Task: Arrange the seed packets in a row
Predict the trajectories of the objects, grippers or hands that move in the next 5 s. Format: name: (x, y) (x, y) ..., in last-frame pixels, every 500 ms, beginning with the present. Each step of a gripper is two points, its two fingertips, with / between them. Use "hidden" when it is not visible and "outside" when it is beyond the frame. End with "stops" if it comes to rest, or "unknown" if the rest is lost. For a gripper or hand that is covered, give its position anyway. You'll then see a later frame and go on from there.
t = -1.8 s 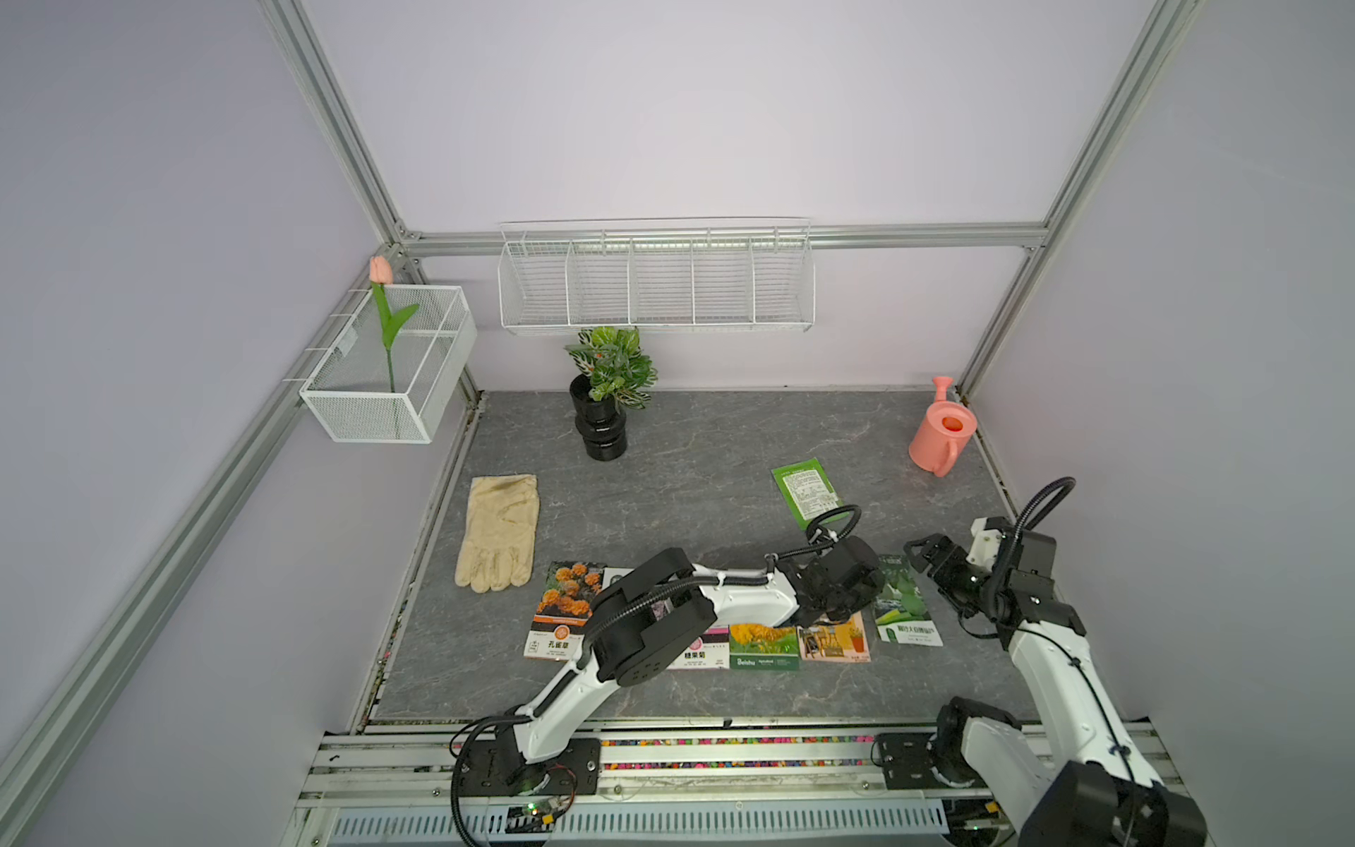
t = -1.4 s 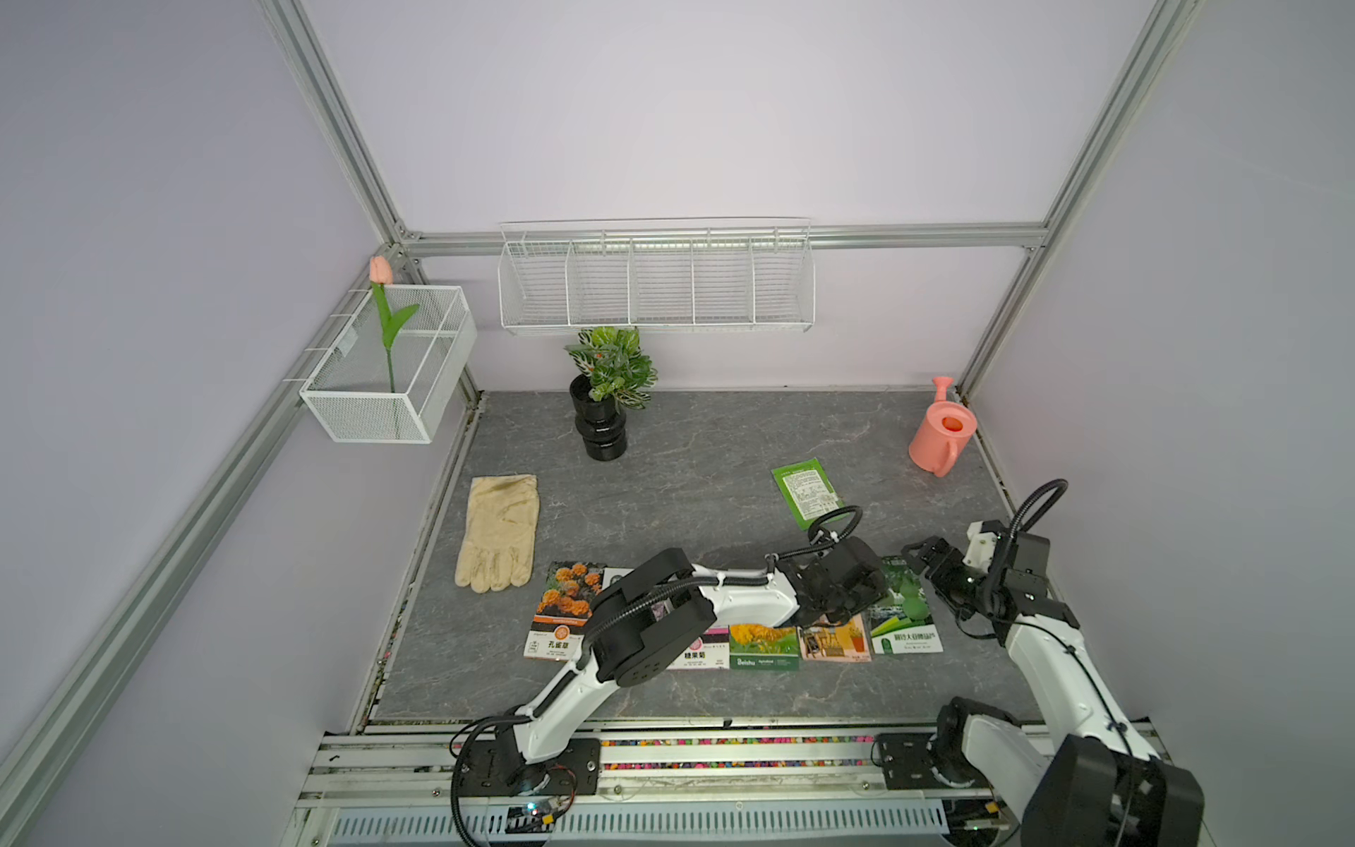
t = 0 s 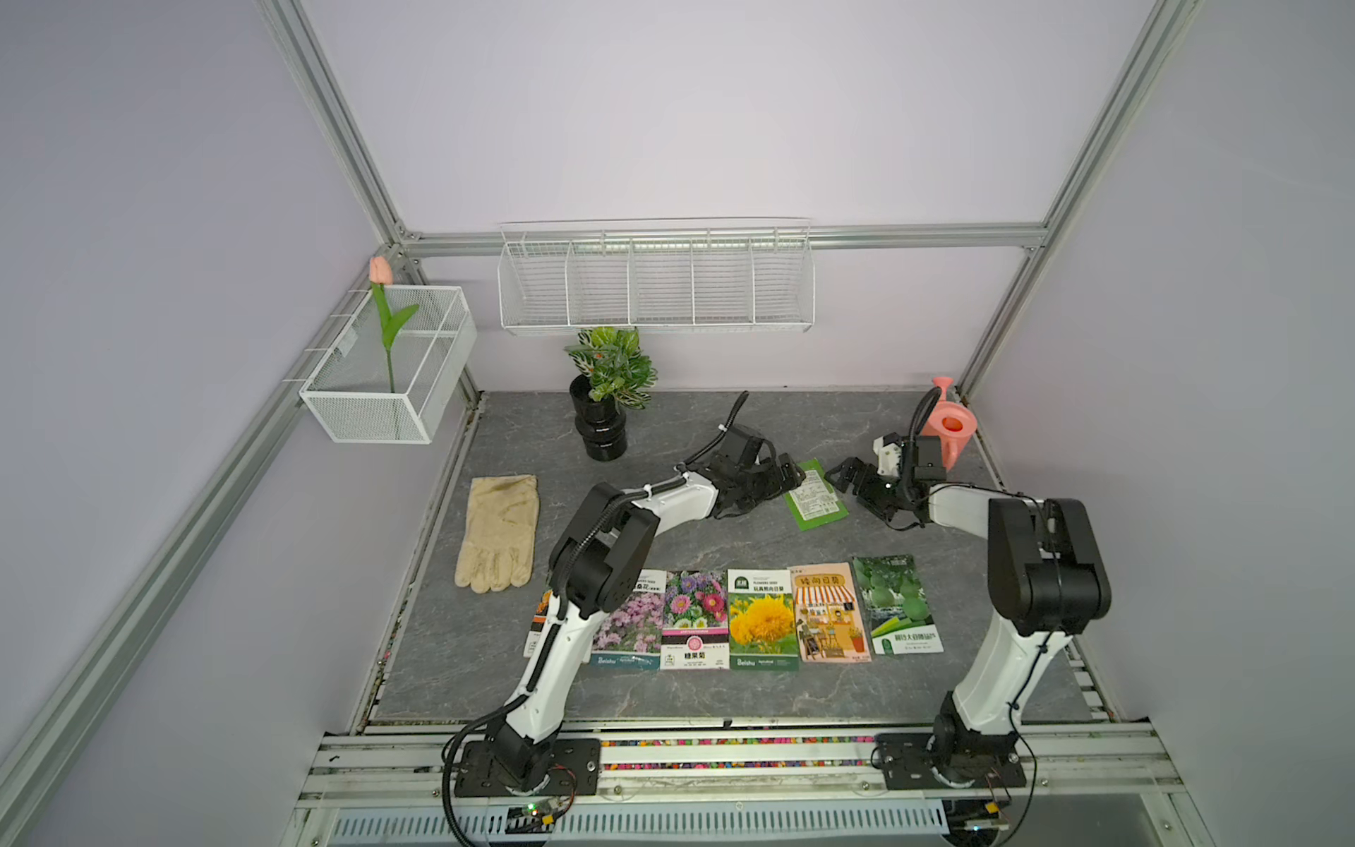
light green seed packet with pink flowers: (811, 493) (805, 493) (794, 493) (787, 492) (788, 477) (790, 466) (790, 476) hidden hidden (803, 482) (811, 508)
robot's left gripper: (768, 496)/(806, 476) (778, 491)/(809, 467) (782, 496)/(800, 480) (780, 498)/(787, 492) (780, 476)/(784, 470) (781, 469)/(787, 458) (749, 463)/(768, 438) (750, 473)/(770, 448) (780, 470)/(784, 463) (767, 467)/(769, 465) (801, 491)/(802, 490)
robot's right gripper: (825, 477)/(857, 498) (800, 473)/(820, 491) (797, 486)/(807, 499) (812, 480)/(824, 496) (819, 466)/(828, 484) (791, 479)/(792, 481) (793, 494)/(795, 493) (803, 502)/(806, 501) (792, 503)/(795, 502) (797, 512)/(844, 497) (887, 508)/(936, 519)

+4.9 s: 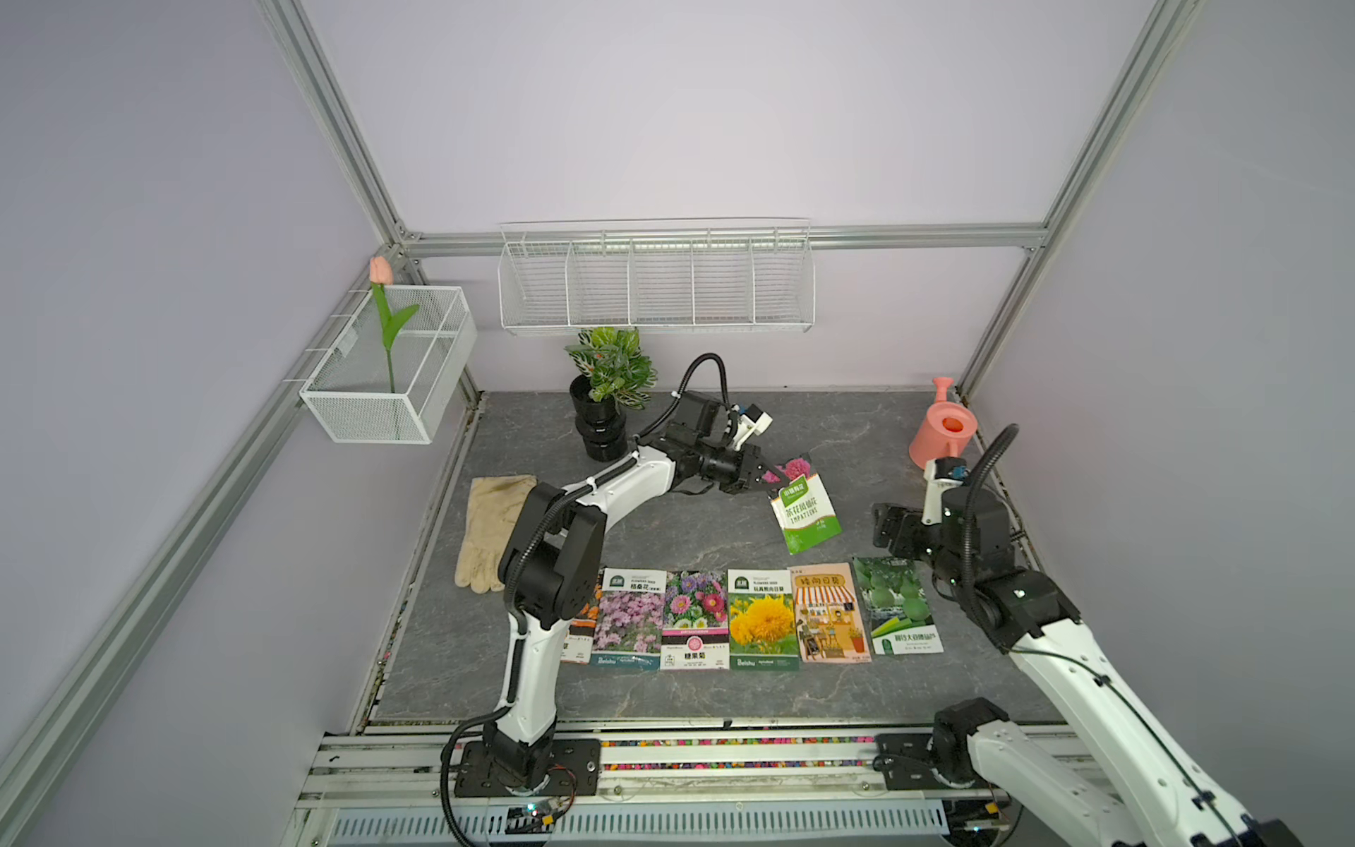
light green seed packet with pink flowers: (798, 504) (861, 526) (926, 546) (950, 567) (958, 580) (955, 583) (945, 578) (925, 547) (939, 563) (959, 589) (967, 603)
robot's left gripper: (788, 484)/(790, 484) (837, 506)/(838, 505) (917, 529)/(919, 529) (962, 551)/(964, 551) (955, 558)/(957, 558) (950, 563)/(955, 563) (928, 565)/(964, 564) (904, 511)/(936, 507) (963, 556)/(974, 556) (941, 552)/(977, 554) (934, 549)/(970, 558)
robot's right gripper: (875, 507)/(925, 515) (890, 517)/(930, 536) (929, 506)/(970, 534) (950, 502)/(990, 534) (950, 509)/(990, 541) (951, 512)/(992, 545) stops

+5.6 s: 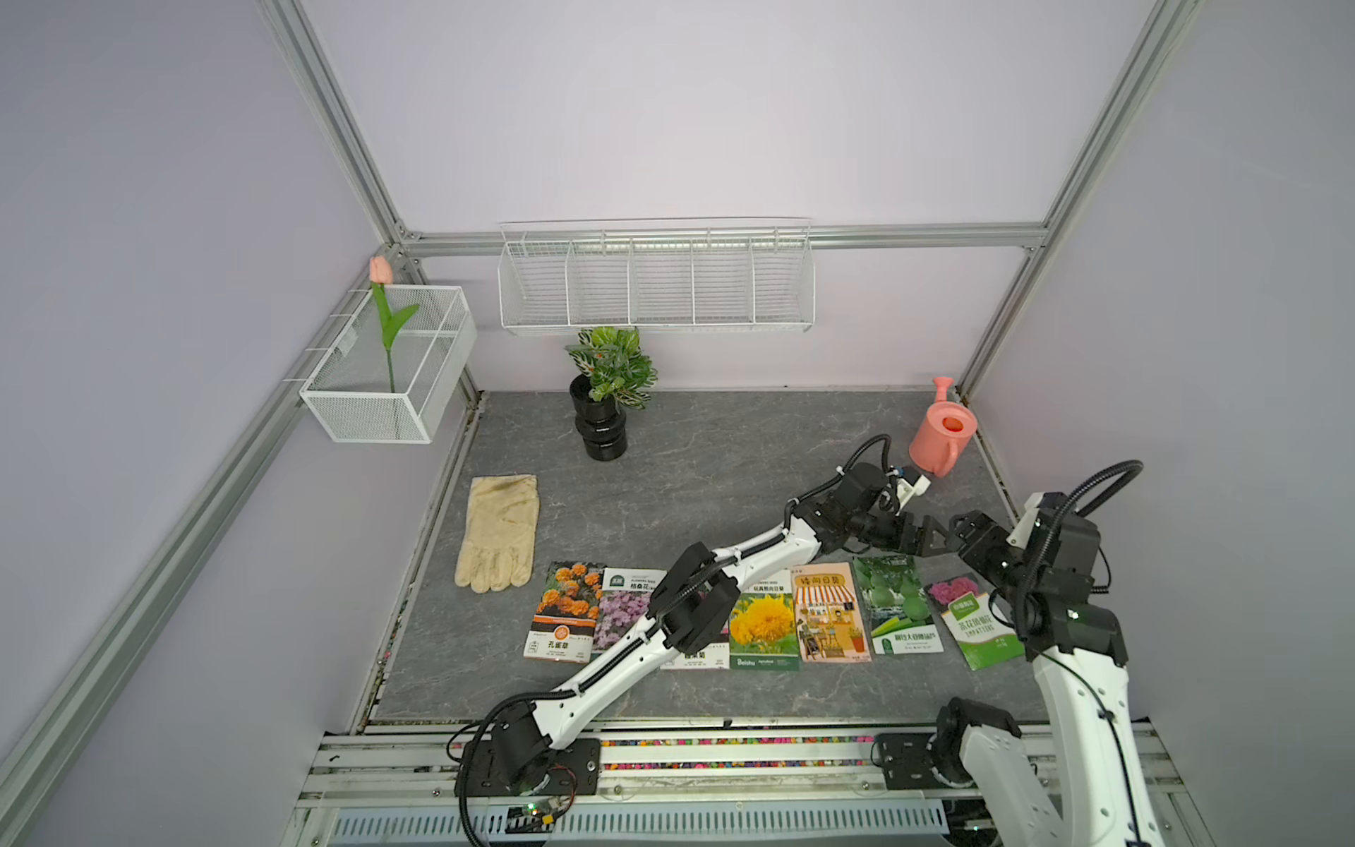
light green seed packet with pink flowers: (976, 620) (976, 620) (976, 619) (971, 604) (970, 599) (970, 599) (970, 599) (970, 599) (963, 599) stops
robot's left gripper: (933, 548)/(966, 552) (871, 499)/(912, 508) (796, 509)/(838, 515) (780, 487)/(822, 491) (779, 488)/(821, 492) (779, 489)/(821, 493) (781, 489)/(823, 494) (781, 490)/(822, 494) (780, 492)/(821, 497) (779, 493)/(821, 498) (686, 434)/(732, 428)
robot's right gripper: (955, 519)/(997, 552) (944, 552)/(982, 588) (925, 577)/(957, 617) (926, 550)/(952, 589) (916, 544)/(938, 584) (953, 512)/(980, 553) (997, 544)/(1021, 589) (985, 555)/(1007, 600) (978, 560)/(999, 605) (970, 558)/(991, 603) (937, 505)/(977, 536)

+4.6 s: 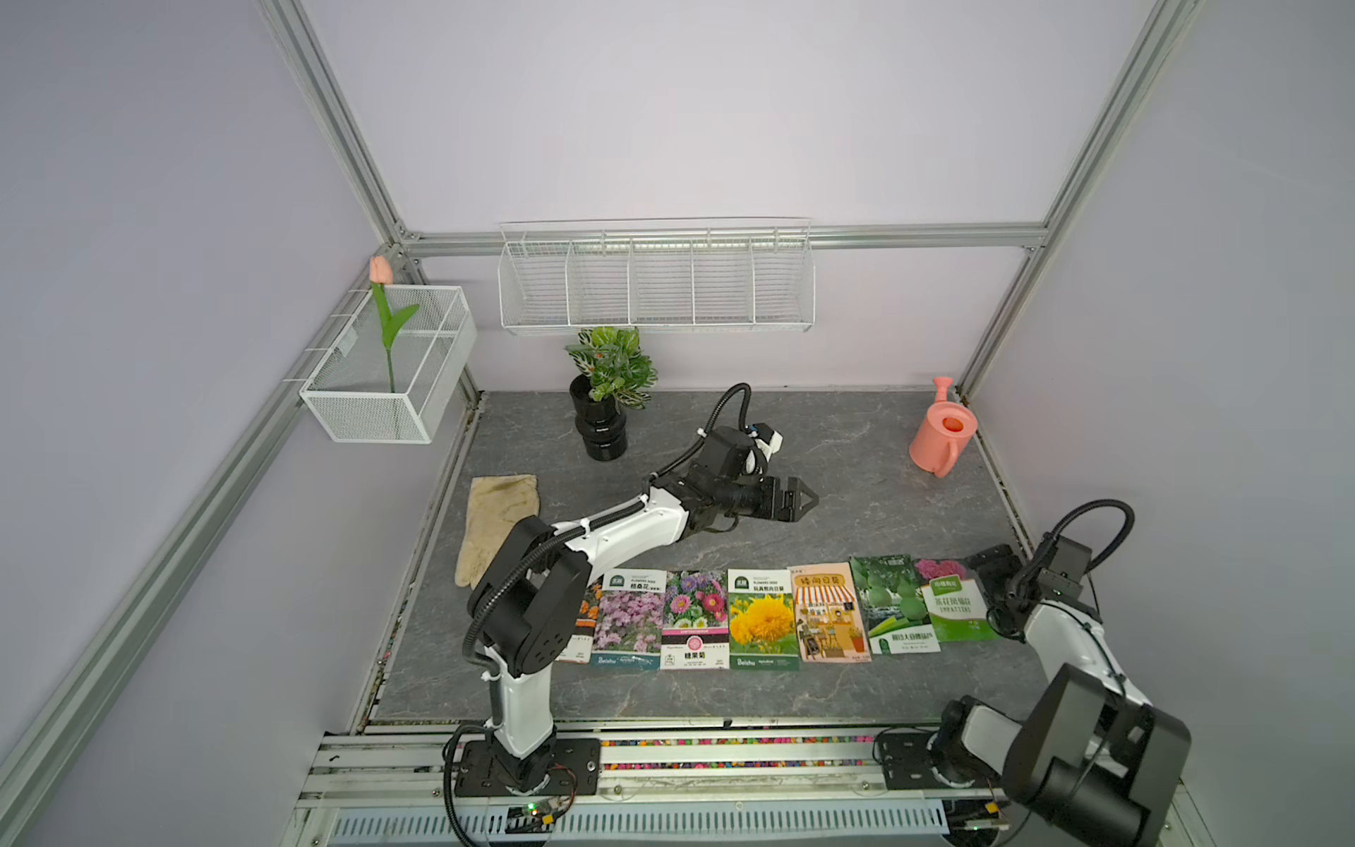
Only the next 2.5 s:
robot's left gripper: (774, 495)/(817, 500) (669, 430)/(718, 424) (523, 474)/(582, 464) (497, 520)/(551, 506) (504, 513)/(558, 500) (504, 512)/(558, 499)
robot's right gripper: (976, 557)/(998, 603) (914, 499)/(958, 523) (893, 501)/(942, 510) (906, 512)/(954, 520) (886, 505)/(932, 507) (879, 504)/(925, 503)

